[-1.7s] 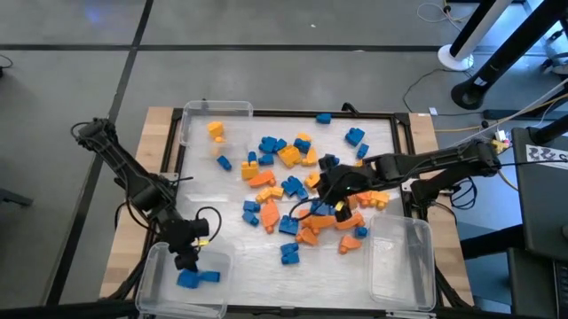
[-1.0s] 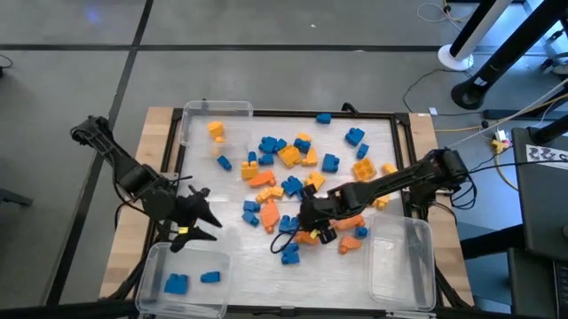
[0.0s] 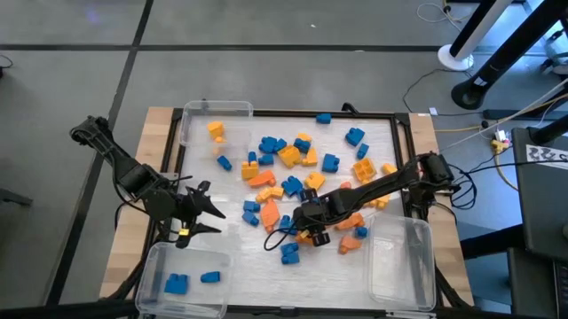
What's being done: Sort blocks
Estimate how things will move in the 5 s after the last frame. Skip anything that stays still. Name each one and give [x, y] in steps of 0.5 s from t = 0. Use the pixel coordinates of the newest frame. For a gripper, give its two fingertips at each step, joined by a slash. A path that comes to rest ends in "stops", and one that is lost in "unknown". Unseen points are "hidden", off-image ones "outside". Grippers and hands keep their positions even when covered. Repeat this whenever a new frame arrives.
small orange block: hidden hidden hidden hidden hidden [384, 268] [390, 264] [395, 261] [386, 268] [379, 273] [379, 273]
robot's left gripper: [225, 219]/[221, 231] [226, 218]/[222, 230] [227, 213]/[224, 226] [227, 213]/[224, 226] [229, 211]/[226, 224] [233, 216]/[231, 228] [237, 219]/[235, 232] [246, 218]/[244, 230] [252, 211]/[250, 222] stops
robot's right gripper: [306, 225]/[303, 216] [302, 224]/[301, 218] [299, 223]/[298, 217] [299, 224]/[297, 216] [340, 243]/[338, 234] [368, 277]/[366, 267] [385, 278]/[385, 269] [391, 273]/[391, 264] [390, 277]/[391, 261] stops

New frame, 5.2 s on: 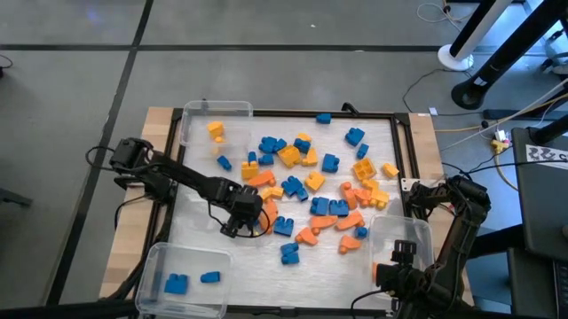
small blue block: [250, 218] hidden hidden [218, 253] [211, 259] hidden [218, 270] stops
robot's left gripper: [251, 214]/[246, 223] [252, 213]/[249, 219] [259, 212]/[256, 219] [238, 233]/[233, 241] [201, 264]/[198, 272] [202, 266]/[200, 278] stops
robot's right gripper: [390, 278]/[391, 260] [395, 280]/[395, 263] [390, 292]/[390, 272] [362, 280]/[362, 259] [330, 242]/[329, 224] [319, 194]/[321, 178] [335, 183]/[339, 169] [344, 183]/[345, 169] [347, 187]/[347, 174] stops

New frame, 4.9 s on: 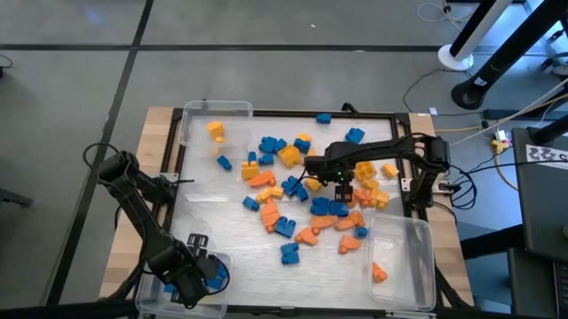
long orange block: [349, 195] [349, 195] [343, 194] [336, 192] [325, 190] [321, 203] [339, 240] [357, 271] [371, 275] [381, 271] [388, 254]
wide blue block: [319, 206] [319, 206] [315, 206] [311, 206] [307, 207] stops
wide blue block: [338, 207] [338, 207] [333, 208] [328, 208] [323, 209] stops
robot's left gripper: [202, 264]/[198, 278] [203, 263]/[199, 278] [203, 263]/[199, 278] [203, 264]/[198, 278] [205, 260]/[201, 275] [209, 253]/[204, 268] [214, 249]/[209, 263] [228, 246]/[223, 260] [234, 240]/[230, 255] [235, 240]/[230, 254] [242, 233]/[237, 247]
robot's right gripper: [347, 189]/[347, 176] [350, 191]/[350, 178] [349, 188]/[350, 182] [342, 186]/[342, 181] [329, 183]/[329, 177] [311, 186]/[311, 180] [333, 219]/[331, 212] [363, 265]/[362, 255] [385, 281]/[386, 272] [387, 263]/[388, 254] [396, 253]/[397, 243]

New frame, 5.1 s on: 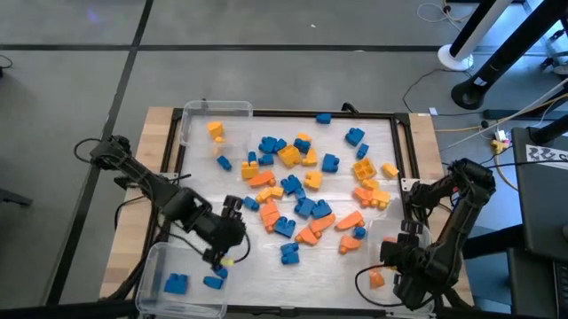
robot's left gripper: [246, 227]/[241, 241] [256, 186]/[255, 199] [258, 171]/[257, 184] [248, 163]/[248, 174] [251, 166]/[250, 178] [249, 165]/[248, 176] [247, 168]/[246, 179] [246, 170]/[246, 181] [243, 166]/[243, 176] [241, 159]/[241, 169] [239, 158]/[239, 168]

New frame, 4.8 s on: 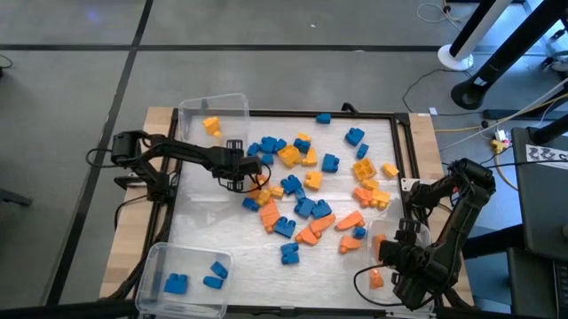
yellow block: hidden hidden hidden [249, 156] [225, 122] [216, 113] [218, 120] [218, 123] [218, 126] stops
robot's left gripper: [240, 157]/[240, 168] [239, 160]/[239, 165] [246, 166]/[246, 166] [245, 151]/[245, 151] [218, 120]/[218, 120] [208, 110]/[208, 110] [209, 112]/[214, 119] [209, 122]/[213, 129] [209, 124]/[212, 131] [210, 122]/[214, 130] [207, 112]/[211, 125]
robot's right gripper: [393, 251]/[394, 239] [392, 251]/[394, 238] [393, 255]/[395, 242] [384, 258]/[385, 244] [352, 224]/[353, 211] [301, 175]/[298, 163] [290, 151]/[286, 141] [292, 157]/[287, 148] [298, 145]/[297, 136] stops

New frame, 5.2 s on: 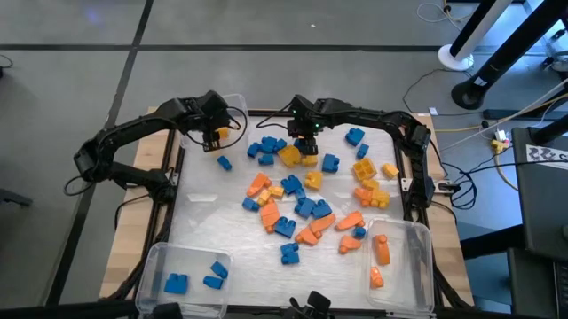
yellow block: [220, 129] [220, 128] [220, 127] [222, 126] [228, 120] [230, 125] [231, 133] [231, 138] stops
robot's left gripper: [215, 121]/[217, 133] [215, 116]/[217, 128] [210, 118]/[215, 129] [213, 119]/[218, 130] [223, 109]/[230, 119] [227, 112]/[233, 123] [222, 115]/[228, 126] [215, 116]/[220, 128] [205, 112]/[212, 124] stops
robot's right gripper: [300, 142]/[299, 133] [300, 142]/[299, 133] [300, 143]/[299, 133] [277, 138]/[275, 127] [245, 125]/[244, 113] [238, 123]/[239, 111] [241, 116]/[242, 105] [264, 125]/[264, 114] [298, 142]/[297, 132] [304, 145]/[305, 136] [304, 147]/[305, 138]

